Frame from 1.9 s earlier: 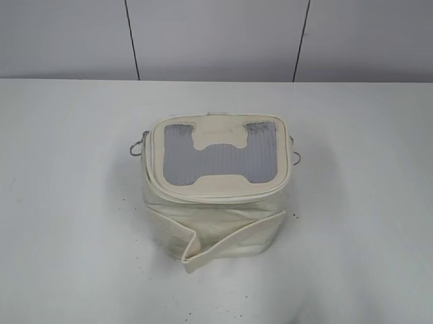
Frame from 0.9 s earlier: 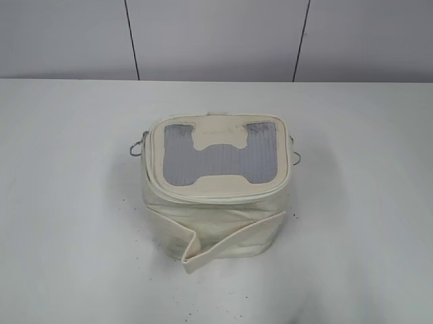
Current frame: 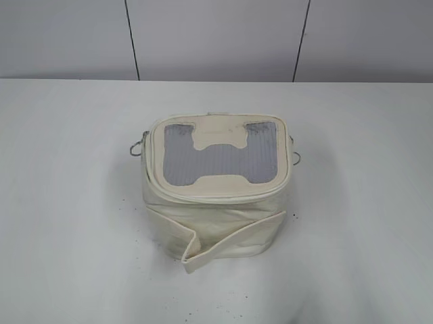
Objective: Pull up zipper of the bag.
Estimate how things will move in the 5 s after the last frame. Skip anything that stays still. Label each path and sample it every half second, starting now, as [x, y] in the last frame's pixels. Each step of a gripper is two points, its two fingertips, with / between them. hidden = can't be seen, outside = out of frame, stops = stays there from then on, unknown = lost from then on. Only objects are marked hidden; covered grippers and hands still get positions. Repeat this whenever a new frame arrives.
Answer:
robot's left gripper: outside outside [13, 111]/[32, 112] [75, 119]/[89, 120] [80, 142]/[93, 142] [80, 133]/[93, 134] [93, 142]/[107, 147] [92, 133]/[110, 146] [109, 130]/[119, 156] [127, 131]/[135, 158] [134, 146]/[137, 155]
robot's right gripper: outside outside [388, 51]/[423, 30] [254, 57]/[269, 41] [177, 91]/[189, 77] [180, 114]/[192, 101] [180, 124]/[189, 115] [183, 121]/[184, 120] stops

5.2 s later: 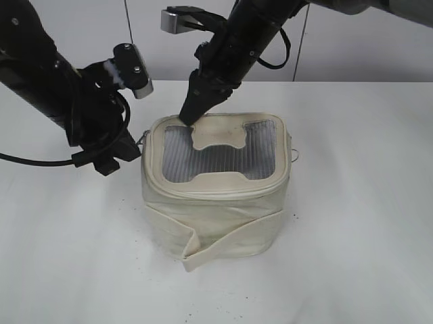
cream bag with mesh lid: [216, 186] [216, 186] [215, 186] [217, 186] [222, 184] [227, 181] [221, 181] [223, 181] stops
metal ring zipper pull: [138, 144] [136, 150] [133, 168] [156, 204] [186, 220] [197, 213] [157, 192] [184, 199] [239, 194] [264, 191] [258, 203]
robot's left gripper: [134, 155]/[134, 155] [127, 168]/[127, 168] [119, 178]/[119, 178] [133, 238]/[133, 238] [220, 241]/[220, 241] [193, 250]/[193, 250] [139, 201]/[139, 201] [187, 222]/[187, 222] [265, 200]/[265, 200] [278, 205]/[278, 205] [261, 205]/[266, 207]

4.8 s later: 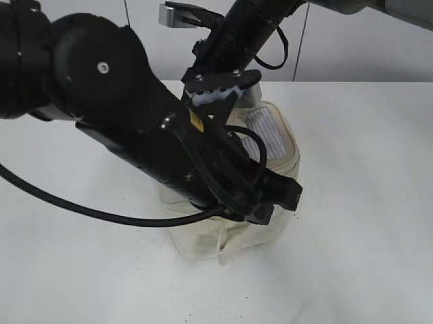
cream bag with mesh lid: [225, 180] [224, 180] [223, 180] [223, 180] [223, 181] [224, 183] [227, 187] [233, 191] stops
metal ring zipper pull: [260, 199] [253, 210] [247, 211] [244, 211] [244, 211] [243, 211] [244, 224] [239, 233] stops
robot's left gripper: [268, 214]/[268, 214] [216, 149]/[245, 161] [131, 80]/[162, 85] [187, 64]/[212, 70] [231, 99]/[251, 103] [242, 123]/[245, 123] [249, 126]/[251, 126] [262, 134]/[264, 135] stops
robot's right gripper: [180, 117]/[181, 116] [169, 114]/[185, 110] [218, 86]/[238, 79] [295, 67]/[317, 65] [328, 129]/[348, 127] [314, 168]/[332, 163] [312, 161]/[327, 154] [316, 181]/[331, 175] [299, 169]/[312, 162] [288, 165]/[289, 164] [309, 174]/[309, 174]

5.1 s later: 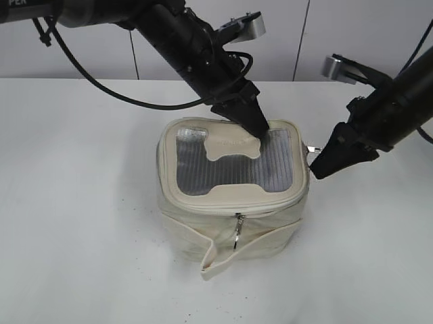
cream bag with mesh lid: [233, 192] [233, 193] [229, 194] [224, 194] [219, 187] [214, 184] [225, 179] [227, 179] [227, 179] [230, 178] [231, 178]
metal ring zipper pull: [238, 232] [238, 236] [222, 234] [204, 230] [203, 211] [180, 216] [222, 211] stops
metal ring zipper pull: [317, 153] [319, 182] [293, 208] [259, 230] [229, 207] [192, 211] [229, 212] [229, 211] [226, 214] [228, 213] [232, 212]
robot's left gripper: [261, 133]/[263, 134] [262, 134]/[263, 135] [264, 137]/[266, 138] [262, 140]/[263, 141] [259, 130]/[261, 130] [257, 130]/[259, 130] [259, 116]/[261, 116] [259, 114]/[261, 114] [254, 116]/[256, 116] [228, 88]/[246, 94] [180, 53]/[199, 63]
robot's right gripper: [314, 174]/[314, 174] [331, 198]/[331, 198] [320, 244]/[320, 244] [252, 251]/[252, 250] [222, 226]/[222, 225] [178, 228]/[179, 228] [229, 213]/[229, 213] [194, 218]/[195, 218] [219, 229]/[241, 215] [251, 181]/[291, 166] [342, 153]/[383, 145]

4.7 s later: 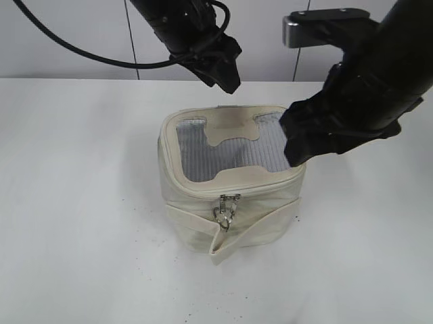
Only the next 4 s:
robot's left gripper: [217, 79]/[235, 86] [144, 37]/[165, 48] outside outside outside stops
robot's right gripper: [286, 163]/[326, 152] [372, 148]/[416, 141] outside outside outside stops

